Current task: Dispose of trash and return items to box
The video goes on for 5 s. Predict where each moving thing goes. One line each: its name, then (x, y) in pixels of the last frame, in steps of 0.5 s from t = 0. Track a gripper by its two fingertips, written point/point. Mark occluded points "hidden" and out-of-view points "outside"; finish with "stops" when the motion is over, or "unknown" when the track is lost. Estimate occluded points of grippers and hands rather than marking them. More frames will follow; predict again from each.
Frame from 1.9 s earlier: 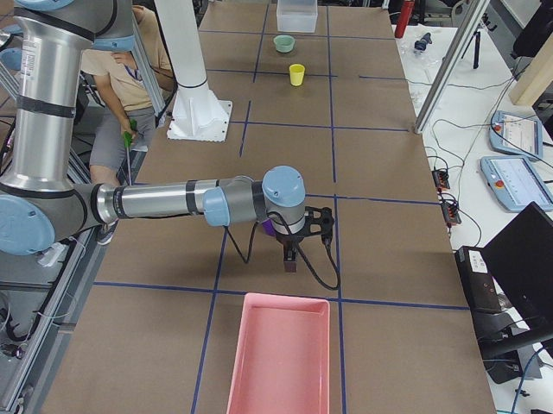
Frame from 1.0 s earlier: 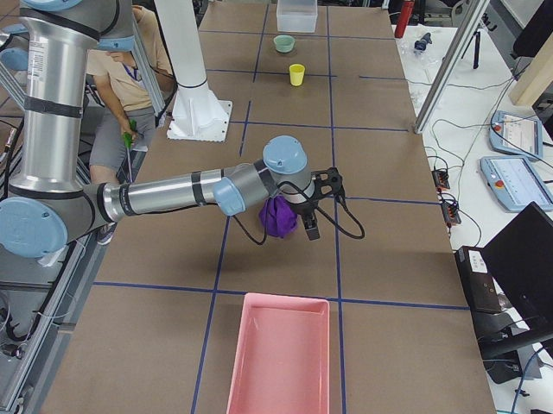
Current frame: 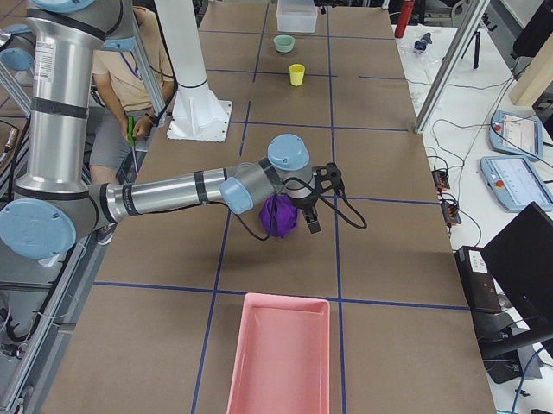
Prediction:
yellow cup: (296, 75) (296, 75) (296, 75) (296, 75) (298, 72) (302, 52) (306, 21) (303, 10) (297, 7) (292, 3) (291, 7)
robot's left gripper: (334, 9)/(325, 15) (320, 35)/(314, 40) (309, 53)/(309, 58) (302, 65)/(301, 69) (300, 70)/(300, 71) (307, 54)/(307, 54) (313, 18)/(313, 18) (309, 3)/(308, 3) (301, 0)/(300, 1) (296, 3)/(296, 3) (295, 7)/(294, 7)

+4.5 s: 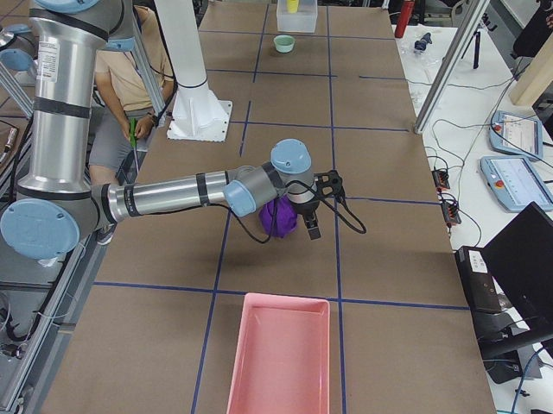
yellow cup: (292, 3) (291, 7) (289, 11) stops
purple cloth: (278, 216) (278, 216) (278, 216) (278, 216) (278, 216) (278, 216) (278, 215) (277, 215) (282, 218) (292, 252) (302, 293)
robot's left gripper: (296, 3)/(296, 3) (295, 7)/(294, 7) (293, 13)/(292, 13) (294, 13)/(291, 14) (304, 4)/(294, 10) (310, 2)/(299, 8) (311, 1)/(300, 7) (310, 1)/(300, 7) outside/(300, 6) outside/(303, 3) outside/(307, 2)
robot's right gripper: (309, 211)/(316, 236) (308, 211)/(316, 236) (308, 211)/(315, 236) (308, 210)/(316, 235) (304, 185)/(314, 207) (288, 184)/(297, 202) (275, 200)/(284, 217) (272, 204)/(279, 216) (283, 214)/(283, 215) (301, 232)/(302, 233) (311, 269)/(312, 270)

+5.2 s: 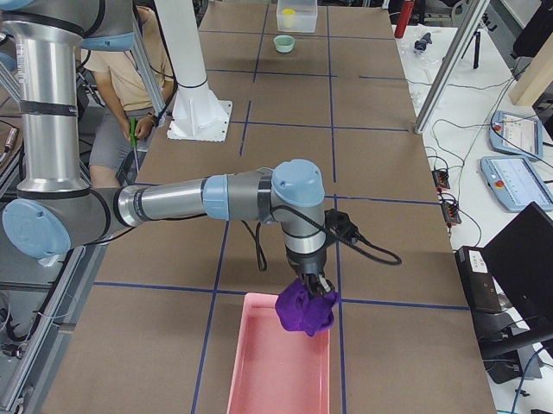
light green bowl: (284, 43) (284, 43) (284, 43) (284, 43) (284, 43) (284, 43) (281, 44) (284, 37) (294, 19) (304, 1) (303, 4)
purple cloth: (306, 308) (293, 334) (279, 359) (273, 371) stops
robot's left gripper: outside/(309, 3) (317, 1)/(310, 7) (316, 10)/(310, 16) (304, 20)/(300, 26) (296, 30)/(291, 36) (291, 39)/(287, 43) (288, 44)/(288, 44) (284, 39)/(284, 40) (294, 23)/(294, 23) outside outside
robot's right gripper: (311, 292)/(313, 294) (285, 329)/(291, 343) (299, 271)/(306, 304) (307, 244)/(314, 273) (305, 244)/(312, 273) stops

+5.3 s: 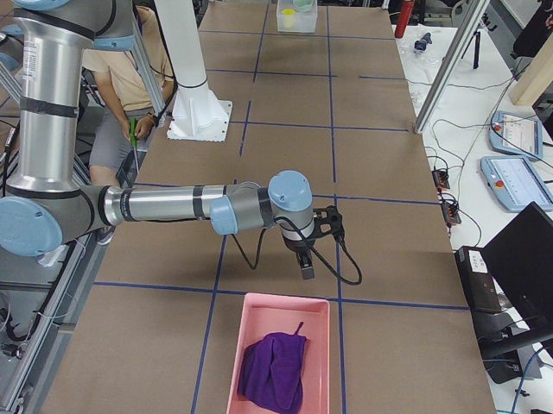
light green bowl: (302, 5) (301, 11) (301, 17) stops
robot's left gripper: outside (302, 4)/(302, 4) outside/(304, 5) outside outside outside stops
robot's right gripper: (301, 246)/(308, 275) (301, 246)/(308, 275) (301, 246)/(308, 275) (305, 242)/(312, 271) (306, 232)/(312, 260) (296, 239)/(300, 267) (292, 241)/(295, 269) stops

